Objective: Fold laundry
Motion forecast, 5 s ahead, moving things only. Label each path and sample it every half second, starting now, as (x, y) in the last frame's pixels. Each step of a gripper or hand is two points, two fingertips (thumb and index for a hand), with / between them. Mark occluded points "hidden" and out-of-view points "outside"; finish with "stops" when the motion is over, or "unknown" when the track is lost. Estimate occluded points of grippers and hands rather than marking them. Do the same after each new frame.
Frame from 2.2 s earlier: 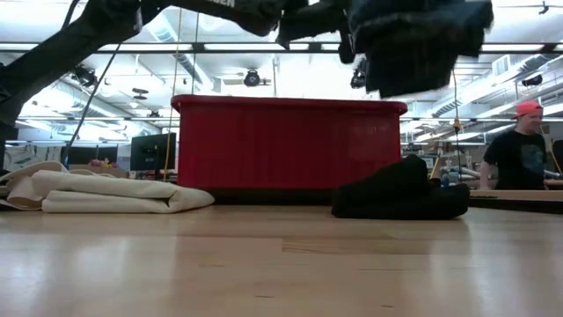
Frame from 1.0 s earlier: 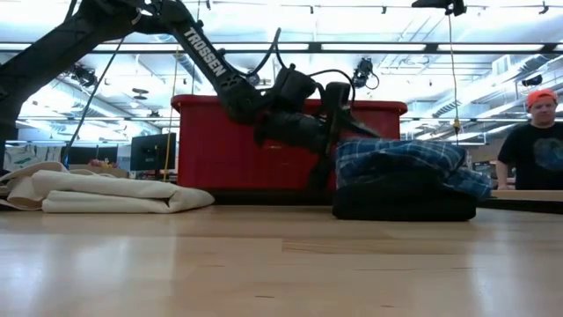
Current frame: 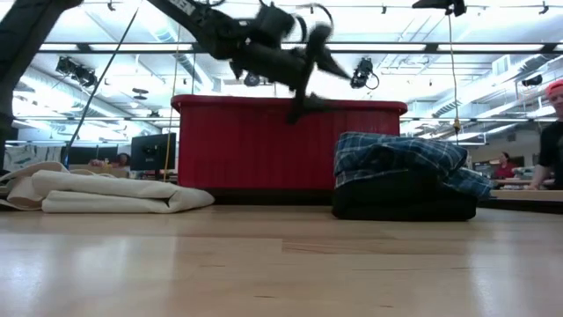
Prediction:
hand on the left: outside outside outside outside (222, 86)/(202, 101) (218, 107)/(194, 110) (219, 92)/(195, 91) (230, 98)/(203, 91) (253, 100)/(223, 92) (282, 76)/(253, 76) (311, 51)/(283, 60)
robot's left gripper: (343, 102)/(353, 78) (318, 70)/(322, 52) (297, 130)/(303, 112) (287, 159)/(297, 139) (296, 167)/(306, 147) (298, 174)/(311, 156) (296, 162)/(309, 146) (290, 165)/(302, 151) (297, 171)/(310, 158) (322, 154)/(328, 136) (314, 143)/(318, 125)
robot's right gripper: outside/(410, 8) (389, 3)/(397, 21) (349, 31)/(357, 47) (317, 60)/(325, 76) (312, 61)/(320, 77) (309, 58)/(316, 75) (308, 57)/(315, 75) (309, 57)/(315, 74) (309, 56)/(315, 74) (309, 55)/(316, 73) (325, 87)/(336, 98)

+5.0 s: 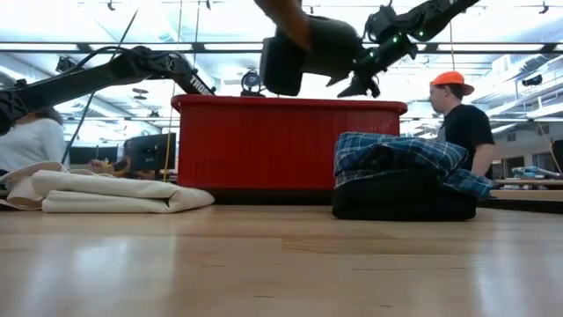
light gray garment: hidden hidden hidden hidden hidden hidden hidden (321, 118) (355, 89) (389, 60) (394, 121)
hand on the left: (311, 51)/(283, 60) outside (203, 60)/(172, 69) (224, 75)/(204, 95) (305, 126)/(261, 130) (356, 72)/(287, 107) outside outside outside outside outside
robot's left gripper: (314, 143)/(318, 125) (303, 128)/(306, 112) (297, 160)/(308, 143) (301, 169)/(313, 148) (313, 174)/(323, 154) (318, 163)/(323, 152) (319, 144)/(319, 143) (315, 94)/(315, 93) (318, 47)/(318, 46) (372, 12)/(371, 10) (385, 137)/(386, 132)
robot's right gripper: (325, 87)/(336, 98) (326, 92)/(338, 102) (323, 88)/(334, 99) (317, 84)/(328, 96) (317, 83)/(327, 95) (315, 82)/(326, 94) (314, 80)/(324, 94) (330, 52)/(341, 65) (372, 24)/(384, 36) (385, 21)/(396, 34) (382, 15)/(391, 30)

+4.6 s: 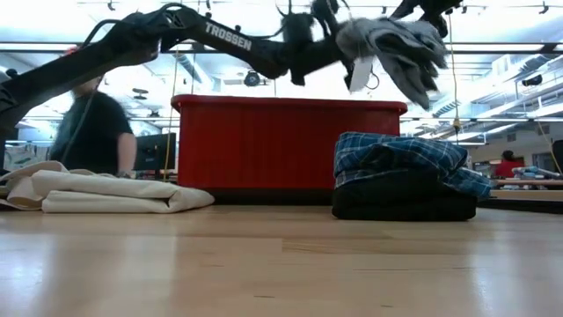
blue plaid garment: (409, 163) (415, 170) (424, 166) stops
black folded garment: (405, 196) (408, 198) (417, 198) stops
light gray garment: (396, 54) (394, 137) (406, 127) (405, 132) (398, 132) stops
hand on the left: outside outside outside outside outside outside outside outside outside (220, 86)/(273, 48) (201, 74)/(222, 67)
robot's left gripper: (384, 29)/(383, 26) (384, 141)/(384, 135) (402, 115)/(402, 104) (395, 154)/(402, 129) (380, 144)/(389, 118) (367, 123)/(377, 102) (363, 41)/(364, 13) (316, 70)/(322, 49) (305, 99)/(314, 84) (303, 133)/(316, 129) (309, 168)/(320, 167)
robot's right gripper: (385, 21)/(396, 35) (381, 14)/(390, 30) (380, 14)/(389, 29) (380, 13)/(388, 28) (379, 11)/(387, 27) (379, 12)/(387, 27) (376, 17)/(384, 32) (350, 30)/(358, 46) (331, 39)/(339, 54) (323, 49)/(332, 63) (321, 47)/(330, 62)

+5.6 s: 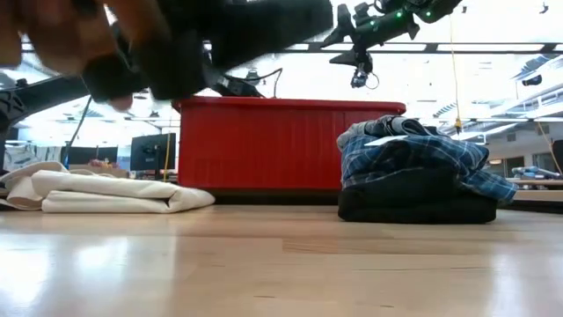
hand on the right: outside outside outside outside outside outside (501, 22)/(532, 9) outside outside (523, 122)/(559, 101) outside
robot's left gripper: (262, 178)/(270, 181) (280, 131)/(287, 127) (282, 120)/(287, 114) (275, 129)/(280, 121) (268, 135)/(274, 128) (267, 137)/(274, 129) (266, 145)/(277, 134) (256, 154)/(268, 142) (258, 177)/(270, 165) stops
robot's right gripper: (319, 45)/(328, 61) (317, 47)/(326, 63) (302, 88)/(311, 101) (299, 126)/(310, 138) (294, 135)/(305, 149) (292, 107)/(302, 120) (300, 147)/(311, 158) (315, 160)/(335, 174) (311, 171)/(331, 185) (293, 153)/(306, 173) (298, 164)/(304, 173)

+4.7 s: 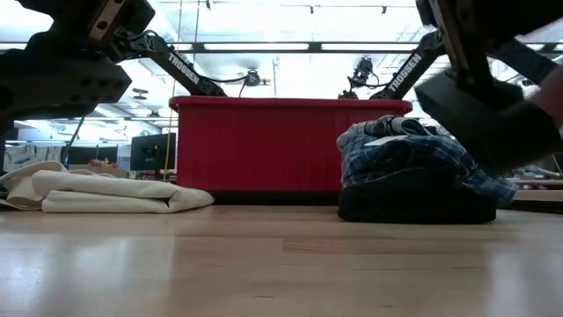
dark gray shorts: hidden hidden hidden hidden (295, 105) (319, 60) (340, 18) (383, 7) (394, 33) (408, 67) (429, 114)
robot's left gripper: (257, 178)/(269, 167) (263, 165)/(273, 153) (265, 122)/(272, 110) (261, 106)/(268, 94) (263, 100)/(268, 88) (268, 82)/(270, 68) (266, 84)/(270, 69) (275, 56)/(278, 42) (276, 45)/(280, 29) (276, 48)/(280, 32) (286, 48)/(289, 32)
robot's right gripper: (289, 149)/(300, 168) (299, 163)/(300, 165) (301, 128)/(303, 131) (307, 123)/(309, 126) (303, 68)/(304, 70) (324, 11)/(325, 14) outside outside outside outside/(404, 5) (442, 82)/(443, 90)

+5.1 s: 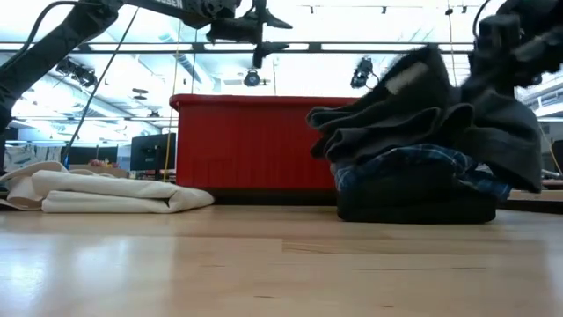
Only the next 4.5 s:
blue plaid garment: (419, 170) (419, 172) (419, 173) (419, 173) (416, 181) stops
dark gray shorts: (433, 123) (435, 130) (435, 133) (435, 136) (439, 153) stops
robot's left gripper: (292, 44)/(295, 27) (339, 26)/(339, 6) (401, 61)/(406, 41) (459, 106)/(469, 93) (471, 141)/(481, 133) (451, 44)/(460, 24) (426, 6)/outside outside outside (312, 7)/outside
robot's right gripper: (450, 101)/(452, 109) (475, 101)/(489, 128) (482, 72)/(503, 90) (472, 18)/(489, 38) (472, 12)/(487, 35) outside/(473, 18) outside/(470, 14) outside/(431, 11) outside (398, 38)/(409, 68)

